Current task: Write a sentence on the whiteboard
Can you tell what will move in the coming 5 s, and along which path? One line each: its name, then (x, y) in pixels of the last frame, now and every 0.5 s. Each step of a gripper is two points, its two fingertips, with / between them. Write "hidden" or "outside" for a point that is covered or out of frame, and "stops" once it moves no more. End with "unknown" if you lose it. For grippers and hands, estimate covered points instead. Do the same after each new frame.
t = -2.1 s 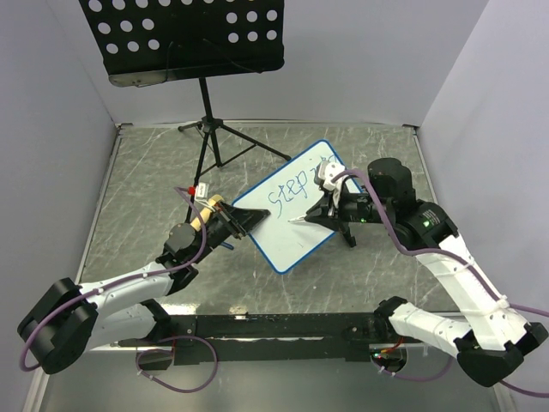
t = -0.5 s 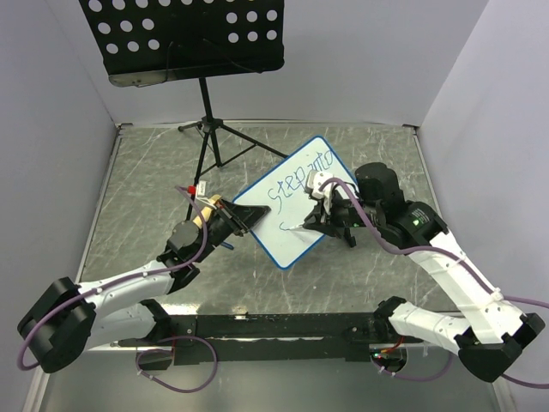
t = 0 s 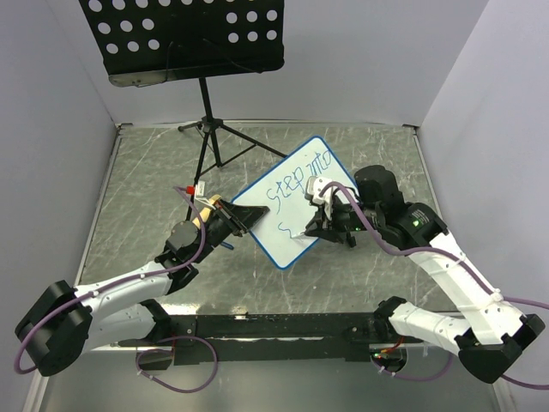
white marker pen: (311, 233) (309, 223) (311, 212) (312, 216) (313, 215) (314, 207) (319, 206) (326, 204) stops
robot's right gripper: (305, 232)/(306, 229) (300, 224)/(300, 221) (308, 210)/(309, 207) (307, 214)/(307, 211) (312, 221)/(313, 218) (309, 204)/(310, 201) (315, 218)/(316, 215) (320, 201)/(322, 198) (322, 202)/(323, 199) (322, 206)/(323, 203) (321, 207)/(322, 204)

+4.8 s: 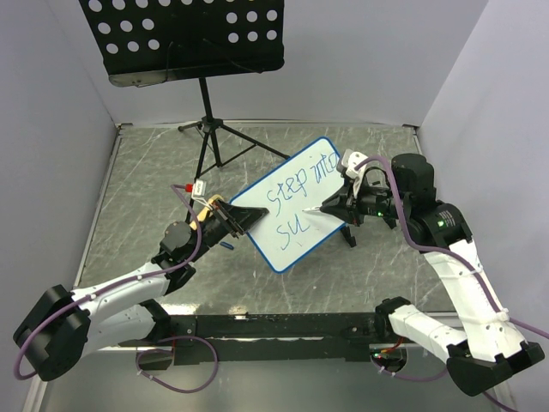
robot's right gripper: (321, 207)/(322, 204) (321, 207)/(322, 205) (321, 207)/(322, 204) (322, 205)/(323, 203) (321, 205)/(322, 202) (318, 214)/(319, 211) (324, 212)/(325, 210) (328, 198)/(329, 195) (322, 199)/(324, 197) (325, 210)/(326, 208) (328, 201)/(329, 198)

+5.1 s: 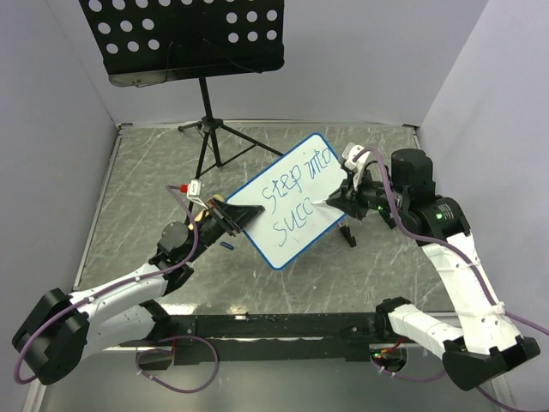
white marker pen: (333, 201) (337, 193) (331, 193) (333, 205) (339, 192) (342, 191) (342, 190) (341, 188) (339, 187) (337, 191) (340, 200)
robot's right gripper: (328, 200)/(329, 198) (331, 193)/(333, 190) (325, 192)/(327, 190) (328, 205)/(329, 202) (333, 191)/(335, 188) (338, 191)/(340, 189) (338, 191)/(340, 188) (337, 186)/(339, 184) (335, 188)/(337, 185) (332, 191)/(333, 188) (336, 199)/(338, 196)

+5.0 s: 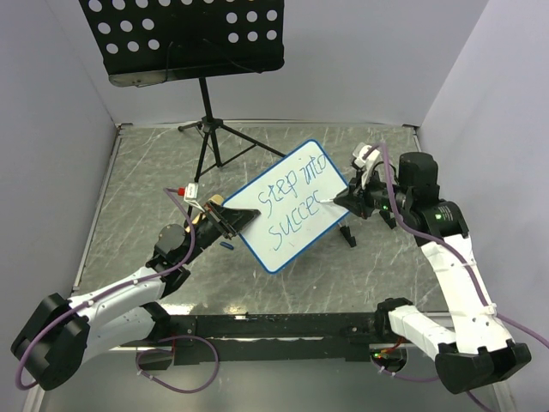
blue-framed whiteboard: (291, 206) (290, 206) (289, 205) (290, 206) (291, 207) (291, 207) (291, 207) (294, 205) (320, 193) (347, 184) (359, 185)
white marker pen: (340, 200) (340, 203) (341, 200) (346, 186) (345, 184) (346, 191) (346, 194) (353, 179) (384, 159) (400, 150) (401, 151)
robot's left gripper: (258, 210)/(258, 210) (257, 210)/(257, 210) (257, 209)/(257, 209) (257, 210)/(257, 210) (258, 210)/(258, 210) (258, 211)/(258, 211) (258, 211)/(258, 211) (257, 211)/(257, 211) (287, 195)/(287, 195) (326, 177)/(326, 177) (336, 182)/(337, 182)
robot's right gripper: (335, 199)/(337, 197) (337, 206)/(339, 204) (340, 193)/(342, 191) (345, 180)/(347, 178) (341, 183)/(343, 181) (348, 191)/(350, 189) (347, 202)/(348, 200) (348, 177)/(349, 175) (388, 150)/(391, 148) (398, 146)/(400, 145) (398, 148)/(401, 147)

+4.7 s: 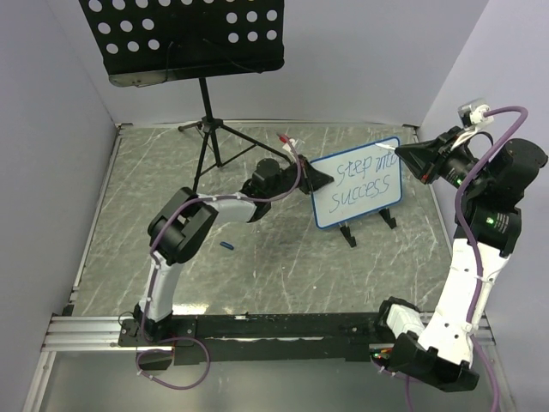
blue-framed whiteboard: (356, 183) (362, 187) (367, 190) (365, 188) (365, 194) (362, 198) stops
white marker pen: (401, 150) (401, 152) (401, 153) (401, 153) (401, 155) (400, 156) (399, 157) (394, 163) (372, 184) (357, 199) (356, 200)
robot's left gripper: (332, 178)/(333, 178) (342, 185)/(342, 186) (342, 186)/(343, 186) (340, 182)/(340, 182) (341, 186)/(341, 186) (336, 190)/(340, 192) (330, 181)/(340, 187) (291, 172)/(312, 179) (226, 224)/(247, 211) (216, 247)/(230, 234) (219, 245)/(229, 233)
robot's right gripper: (398, 147)/(400, 146) (398, 148)/(401, 147) (397, 151)/(400, 149) (397, 151)/(400, 150) (397, 152)/(399, 151) (396, 153)/(399, 152) (395, 154)/(397, 153) (390, 160)/(392, 159) (359, 188)/(361, 187) (354, 197)/(355, 196) (353, 197)/(355, 196)

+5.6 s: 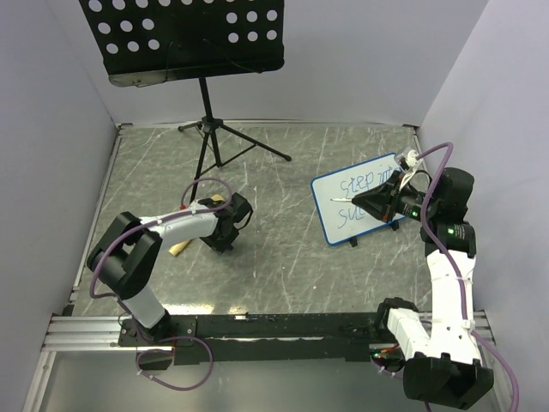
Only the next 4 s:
white marker pen: (355, 201) (327, 222) (293, 249) (288, 236) (289, 230) (288, 231) (286, 230) (283, 227) (279, 222)
small blue marker cap: (226, 245) (233, 245) (251, 235) (261, 230) (263, 230) (262, 230) (262, 228) (260, 222) (257, 212)
robot's left gripper: (220, 250)/(227, 242) (224, 245)/(226, 242) (248, 233)/(249, 232) (262, 229)/(262, 228) (261, 230)/(261, 229) (261, 230)/(261, 229) (261, 229)/(261, 228) (260, 223)/(260, 222) (256, 211)/(255, 210)
robot's right gripper: (353, 198)/(354, 197) (337, 209)/(338, 207) (286, 253)/(285, 250) (281, 236)/(282, 233) (281, 232)/(282, 229) (280, 233)/(281, 230) (278, 233)/(278, 230) (274, 228)/(274, 225) (269, 218)/(270, 216)

